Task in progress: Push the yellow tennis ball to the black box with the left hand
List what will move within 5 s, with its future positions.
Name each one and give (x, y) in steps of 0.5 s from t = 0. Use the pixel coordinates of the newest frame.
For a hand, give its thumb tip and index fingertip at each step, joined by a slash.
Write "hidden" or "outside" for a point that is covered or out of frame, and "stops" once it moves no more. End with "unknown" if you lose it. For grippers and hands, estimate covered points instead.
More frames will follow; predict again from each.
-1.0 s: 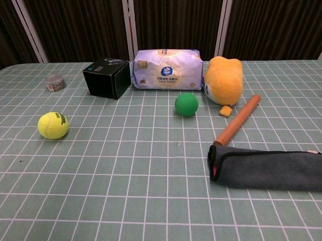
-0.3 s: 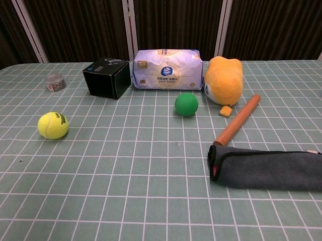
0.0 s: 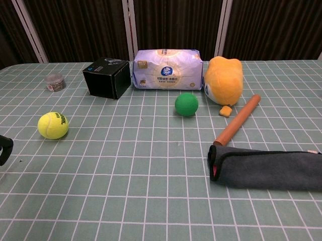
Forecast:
yellow tennis ball: (53, 126) (53, 126) (53, 126) (60, 119) (74, 109) (78, 106) (87, 102) (97, 97) (106, 93) (113, 86) (113, 80)
silver robot hand: (0, 162)/(1, 165) (16, 162)/(18, 164) (41, 152)/(43, 153) (48, 149)/(52, 147) (59, 144)/(68, 139) (57, 138)/(67, 132) (70, 131)/(80, 125) (85, 126)/(96, 117) (93, 121)/(105, 110) (99, 116)/(113, 101) (98, 110)/(112, 94)

